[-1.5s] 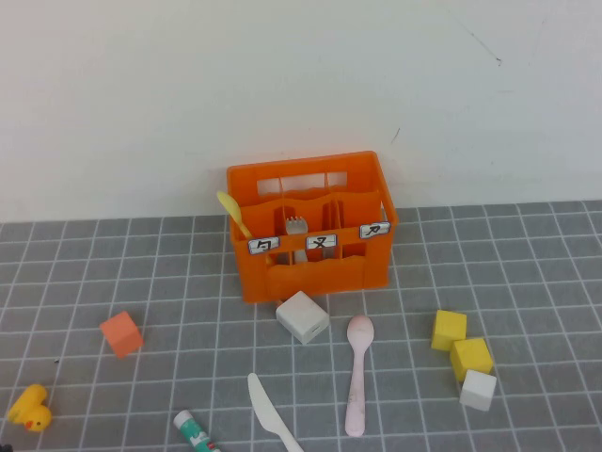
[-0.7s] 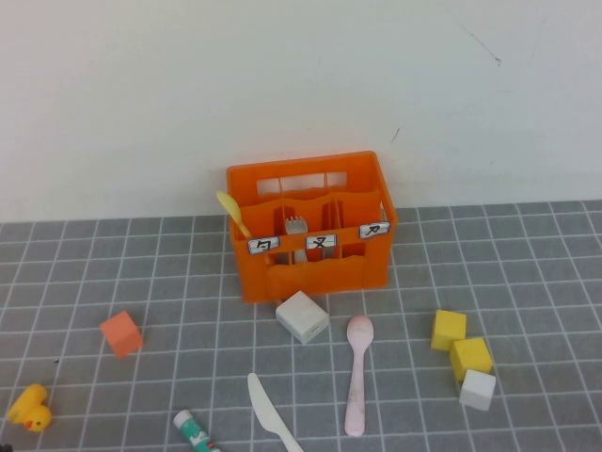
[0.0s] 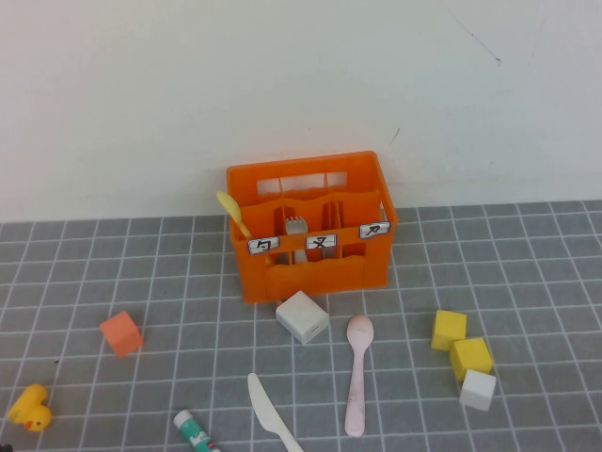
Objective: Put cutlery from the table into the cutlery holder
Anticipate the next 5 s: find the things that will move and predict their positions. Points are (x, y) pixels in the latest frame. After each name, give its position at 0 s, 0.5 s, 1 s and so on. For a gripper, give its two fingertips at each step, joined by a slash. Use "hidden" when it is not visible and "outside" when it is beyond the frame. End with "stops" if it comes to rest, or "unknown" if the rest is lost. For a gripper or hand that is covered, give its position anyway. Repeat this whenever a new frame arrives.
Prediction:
robot's left gripper: outside outside outside outside outside (125, 435)/(125, 435) outside outside (298, 430)/(298, 430) (226, 443)/(226, 443) outside

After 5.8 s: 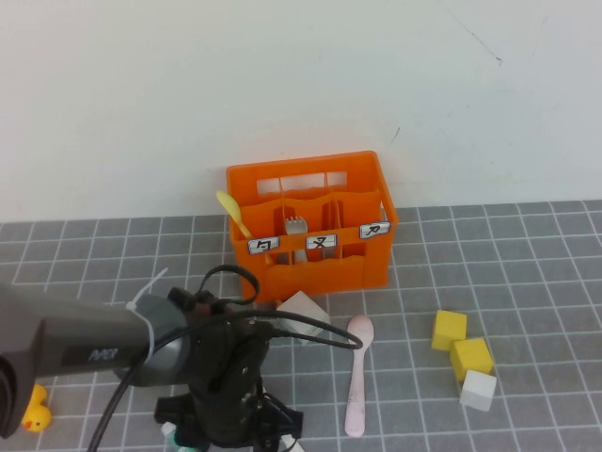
white plastic knife: (279, 424) hidden hidden hidden hidden hidden hidden hidden (287, 282) (277, 212) (285, 140)
robot's left gripper: outside outside outside outside outside outside outside outside (297, 361)/(306, 363) (265, 239)/(274, 241) (284, 145)/(293, 144)

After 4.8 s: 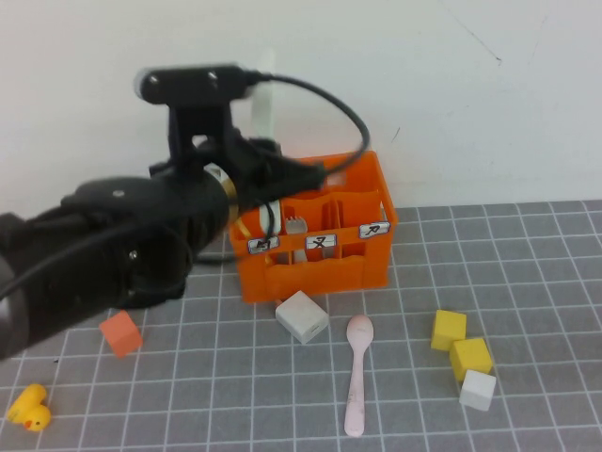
white plastic knife: (266, 141) (313, 139) (360, 137) (352, 183) (347, 210) stops
pink plastic spoon: (357, 376) (357, 376) (357, 376) (357, 376) (357, 376) (357, 376) (357, 376) (357, 376) (357, 376) (357, 376) (372, 372)
robot's left gripper: (272, 164)/(281, 164) (318, 146)/(327, 145) (364, 155)/(372, 155) (366, 169)/(394, 173) (377, 25)/(379, 26) (366, 106)/(367, 106) (182, 235)/(182, 235) (195, 401)/(195, 401) (138, 390)/(138, 390) (146, 376)/(146, 376) (146, 376)/(146, 376)
robot's right gripper: outside outside outside outside outside outside outside outside (364, 401)/(364, 401) (325, 420)/(325, 420) (376, 405)/(376, 405)

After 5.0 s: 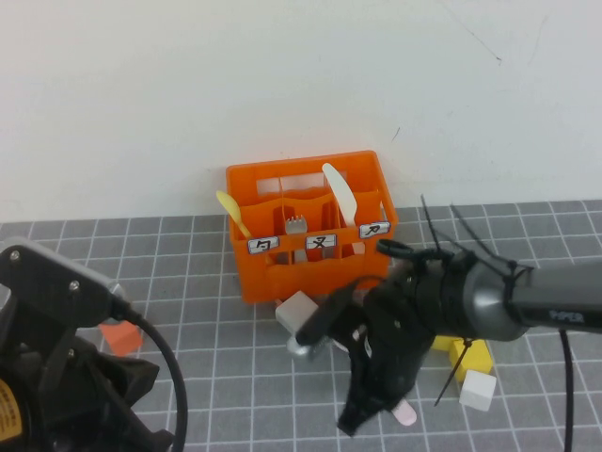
pink plastic spoon: (372, 372) (372, 372) (372, 372) (373, 371) (373, 371) (373, 371) (373, 372) (365, 348) (331, 262) (278, 144) (268, 125)
robot's left gripper: (146, 376)/(146, 376) (152, 385)/(152, 385) (154, 384)/(154, 384) (156, 384)/(156, 384) (156, 383)/(156, 383) (156, 383)/(156, 383) (156, 383)/(157, 383) (146, 364)/(146, 364) (138, 357)/(138, 357) stops
robot's right gripper: (376, 405)/(376, 405) (364, 350)/(378, 333) (380, 396)/(396, 373) (378, 394)/(389, 378) (373, 403)/(393, 373) (371, 401)/(388, 374) (379, 393)/(385, 382) (373, 376)/(380, 365) (351, 306)/(359, 295) (281, 161)/(292, 152) (260, 146)/(272, 141)

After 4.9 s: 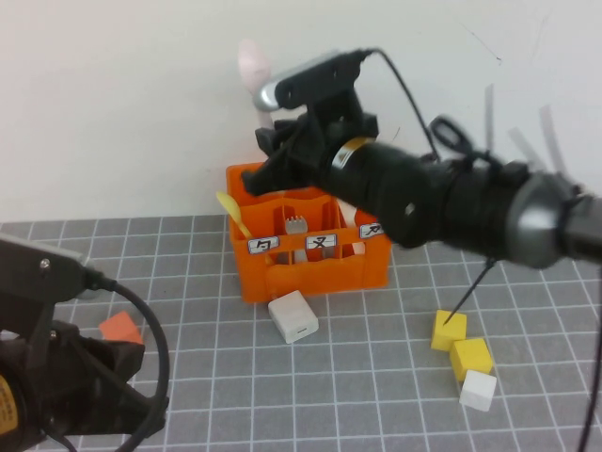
pink plastic spoon: (269, 113) (263, 171) hidden (266, 252) stops
robot's left gripper: (134, 356)/(134, 356) (134, 353)/(134, 354) (132, 352)/(132, 352) (126, 280)/(126, 280) (31, 288)/(31, 288) (50, 387)/(50, 387) (49, 387)/(49, 387) (2, 405)/(2, 405) outside stops
robot's right gripper: (262, 137)/(275, 131) (258, 185)/(269, 181) (230, 197)/(259, 177) (301, 46)/(302, 44) (555, 275)/(556, 275) outside outside outside outside outside outside

